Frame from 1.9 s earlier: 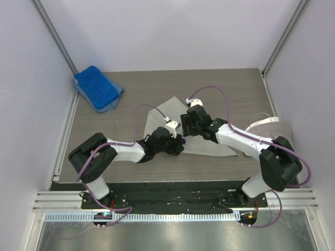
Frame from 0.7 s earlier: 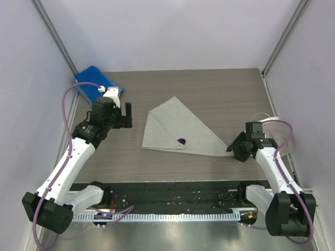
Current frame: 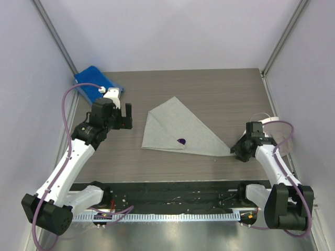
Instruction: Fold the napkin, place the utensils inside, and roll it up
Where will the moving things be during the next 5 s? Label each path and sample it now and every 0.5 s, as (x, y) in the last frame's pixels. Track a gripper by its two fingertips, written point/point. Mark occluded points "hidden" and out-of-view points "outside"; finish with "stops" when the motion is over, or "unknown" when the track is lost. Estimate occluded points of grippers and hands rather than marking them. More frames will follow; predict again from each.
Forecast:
grey cloth napkin: (180, 132) (180, 132) (180, 132) (180, 132) (177, 131) (172, 129) (169, 128) (168, 127) stops
robot's right gripper: (231, 152)/(236, 157) (231, 152)/(235, 156) (233, 154)/(235, 156) (234, 153)/(234, 154) (212, 137)/(212, 137) (177, 135)/(177, 135) (161, 134)/(162, 134) (155, 136)/(155, 136) (151, 136)/(152, 136) (148, 138)/(148, 138) (144, 142)/(145, 142)

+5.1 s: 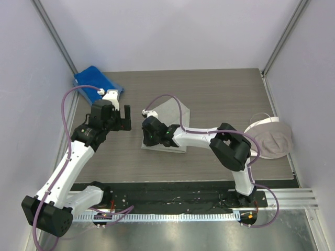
robot's left gripper: (111, 120)/(130, 121) (115, 123)/(134, 122) (128, 139)/(143, 135) (129, 139)/(145, 134) (129, 140)/(145, 135) (131, 143)/(145, 138) (137, 146)/(146, 142) (142, 144)/(144, 143) stops
robot's right gripper: (144, 143)/(145, 142) (141, 138)/(152, 133) (182, 144)/(194, 144) (179, 145)/(190, 147) (184, 148)/(185, 148) (186, 149)/(186, 149) (185, 149)/(185, 149) (184, 149)/(185, 149) (186, 145)/(193, 146) (165, 140)/(177, 133) (146, 149)/(156, 140)

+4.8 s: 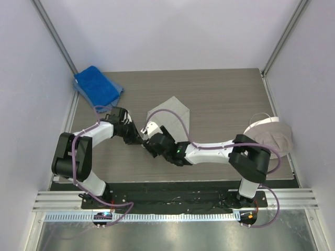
grey cloth napkin: (167, 127) (167, 127) (167, 127) (167, 127) (166, 127) (165, 127) (164, 130) (164, 134) stops
robot's left gripper: (143, 143)/(144, 142) (143, 143)/(143, 143) (142, 142)/(142, 142) (142, 142)/(142, 142) (142, 142)/(142, 142) (130, 140)/(140, 133) (124, 138)/(135, 133) (135, 136)/(146, 135) (139, 140)/(150, 140) (141, 142)/(152, 143) (143, 144)/(154, 146)
robot's right gripper: (152, 146)/(162, 137) (142, 150)/(151, 140) (149, 146)/(158, 137) (157, 145)/(166, 138) (162, 145)/(163, 143) (160, 144)/(160, 144) (157, 150)/(157, 150) (155, 155)/(155, 155) (155, 155)/(155, 155) (157, 153)/(157, 153) (158, 151)/(158, 151)

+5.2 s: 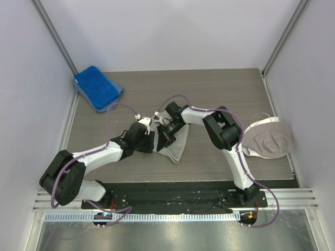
robot's left gripper: (144, 145)/(153, 147) (149, 146)/(151, 146) (150, 146)/(150, 146) (151, 147)/(151, 147) (151, 148)/(152, 148) (152, 148)/(152, 148) (144, 145)/(155, 146) (140, 142)/(154, 143) (140, 143)/(155, 145) (143, 145)/(156, 148) (148, 145)/(151, 146)
robot's right gripper: (158, 151)/(158, 151) (158, 150)/(158, 150) (160, 148)/(163, 148) (167, 146)/(175, 142) (160, 151)/(167, 142) (160, 150)/(163, 146) (160, 151)/(160, 151) (161, 154)/(161, 154) (163, 150)/(163, 150) stops

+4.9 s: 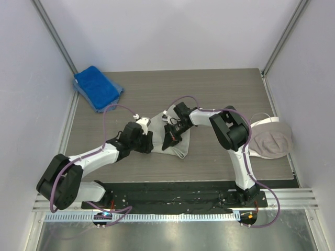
robot's left gripper: (145, 145)/(153, 147) (150, 145)/(150, 145) stops
robot's right gripper: (164, 149)/(164, 149) (164, 149)/(164, 149) (167, 143)/(172, 142) (176, 155)/(183, 147) (177, 158)/(184, 149) (181, 157)/(182, 156) (179, 159)/(179, 159) (171, 149)/(177, 144) (173, 162)/(176, 159) (178, 158)/(182, 156) (167, 144)/(169, 142)

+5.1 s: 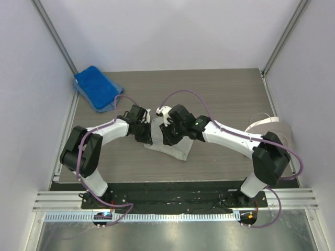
robot's left gripper: (152, 143)/(152, 143) (152, 143)/(152, 143) (149, 142)/(156, 142) (140, 141)/(152, 141) (141, 139)/(149, 139) (142, 139)/(149, 138) (145, 138)/(149, 138) (147, 138)/(147, 138) (146, 142)/(146, 142) stops
robot's right gripper: (164, 143)/(166, 141) (159, 145)/(160, 145) (160, 145)/(161, 144) (159, 145)/(160, 145) (159, 145)/(159, 145) (159, 145)/(159, 145) (158, 145)/(159, 145) (156, 147)/(159, 145) (155, 155)/(160, 147) (158, 153)/(162, 144) (157, 153)/(159, 148)

